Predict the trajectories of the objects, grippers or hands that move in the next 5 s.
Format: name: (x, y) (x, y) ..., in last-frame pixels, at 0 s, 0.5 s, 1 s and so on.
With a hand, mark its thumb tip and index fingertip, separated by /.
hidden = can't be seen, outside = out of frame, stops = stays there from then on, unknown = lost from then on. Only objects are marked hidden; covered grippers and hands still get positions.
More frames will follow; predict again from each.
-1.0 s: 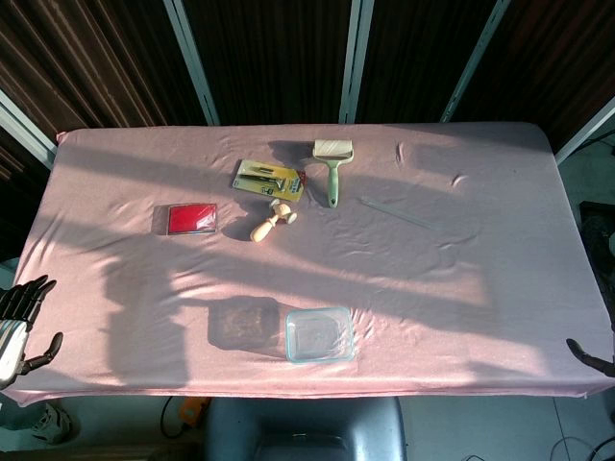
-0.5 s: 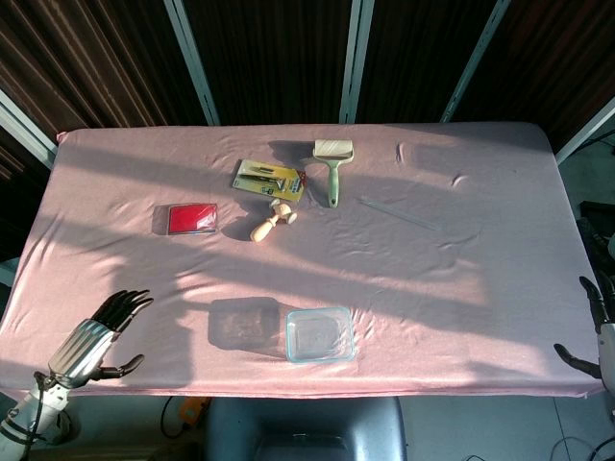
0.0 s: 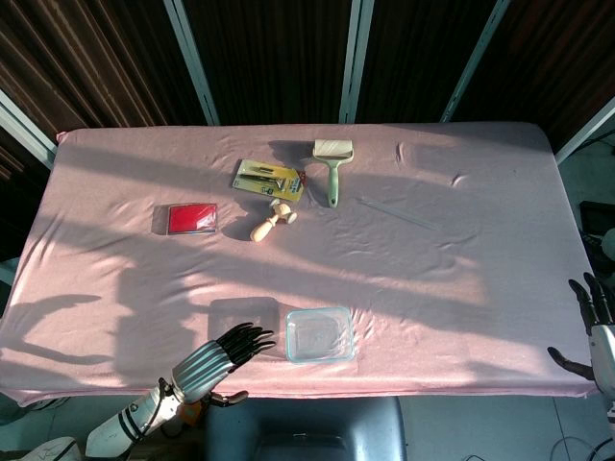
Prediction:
translucent blue lid: (320, 334) (320, 334) (320, 334) (322, 333) (331, 336) (340, 342) (341, 341) (340, 340) stops
clear plastic container: (319, 336) (319, 336) (319, 336) (321, 335) (330, 338) (340, 343) (340, 343) (339, 342) stops
left robot hand: (248, 394)/(276, 343) (296, 387)/(325, 340) (304, 367)/(328, 319) (306, 363)/(327, 311) (314, 365)/(334, 314) (323, 369)/(344, 319) (323, 369)/(344, 318) (322, 368)/(343, 317) stops
right robot hand: (549, 348)/(569, 280) (544, 351)/(563, 282) (546, 352)/(563, 282) (542, 352)/(558, 284) (481, 343)/(470, 281) (400, 362)/(389, 337) (380, 368)/(373, 354) (374, 366)/(369, 356) (371, 366)/(365, 357) stops

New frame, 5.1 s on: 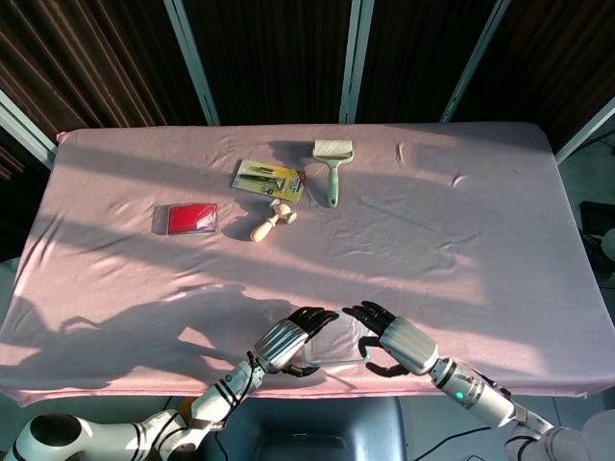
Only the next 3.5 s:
translucent blue lid: (335, 338) (335, 337) (332, 336) (332, 340) (332, 337) (339, 317) (373, 279) (374, 294)
left robot hand: (319, 367)/(339, 316) (318, 367)/(338, 316) (316, 368)/(335, 317) (315, 371)/(335, 319) (312, 367)/(331, 314) (288, 341)/(304, 291) (222, 308)/(232, 258) (162, 315)/(168, 264)
right robot hand: (366, 364)/(363, 355) (366, 360)/(365, 352) (363, 353)/(363, 346) (359, 348)/(357, 342) (358, 346)/(357, 342) (367, 334)/(365, 330) (397, 298)/(395, 294) (403, 323)/(382, 276)

